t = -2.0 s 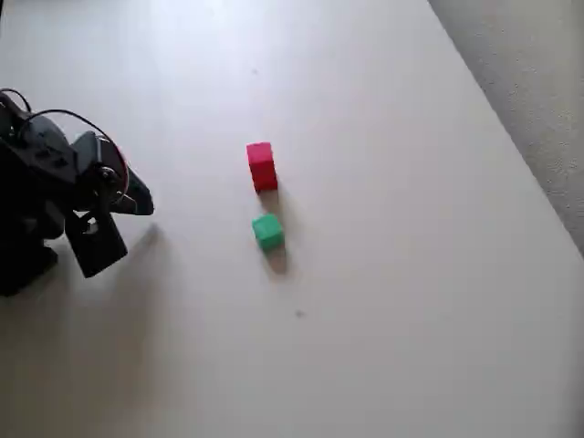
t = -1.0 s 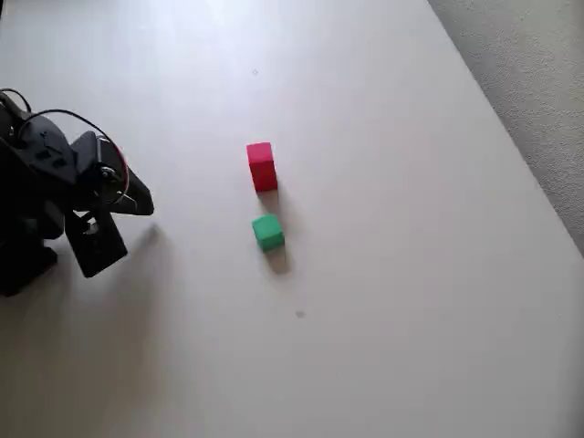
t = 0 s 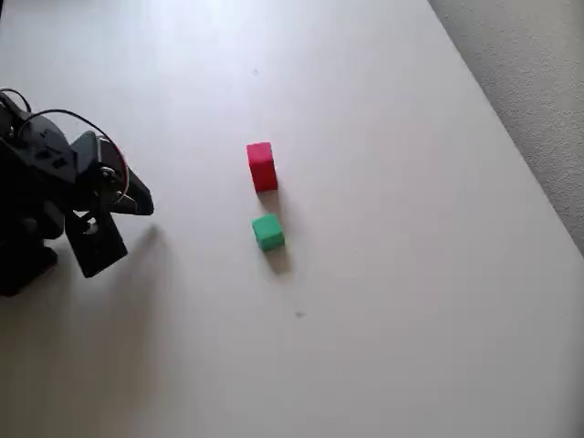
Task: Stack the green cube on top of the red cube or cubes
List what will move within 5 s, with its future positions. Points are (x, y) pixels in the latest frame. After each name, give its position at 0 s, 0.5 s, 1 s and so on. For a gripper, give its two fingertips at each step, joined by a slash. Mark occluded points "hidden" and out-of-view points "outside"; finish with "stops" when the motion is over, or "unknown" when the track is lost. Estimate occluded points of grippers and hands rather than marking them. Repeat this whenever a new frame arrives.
green cube: (268, 232) (268, 232) (268, 232) (268, 232) (268, 232) (268, 232) (268, 232) (268, 232) (266, 225) (262, 208) (249, 169)
black robot gripper: (151, 209)/(149, 214) (151, 209)/(149, 214) (151, 209)/(149, 214) (151, 209)/(149, 214) (166, 187)/(158, 198) (223, 169)/(196, 190) (282, 197)/(240, 216) (290, 226)/(251, 240) (282, 222)/(252, 232) (277, 206)/(248, 215) (264, 167)/(235, 176)

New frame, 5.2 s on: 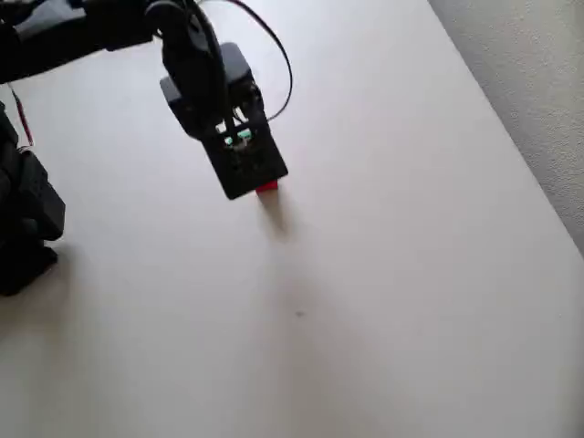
green cube: (242, 148) (244, 143) (246, 138) (252, 137) (254, 141) (255, 143) stops
black robot gripper: (256, 145)/(228, 155) (259, 141)/(230, 150) (261, 136)/(233, 144) (267, 135)/(238, 143) (268, 139)/(240, 147) (277, 139)/(241, 151) (286, 131)/(238, 149) (281, 128)/(233, 147) outside outside outside

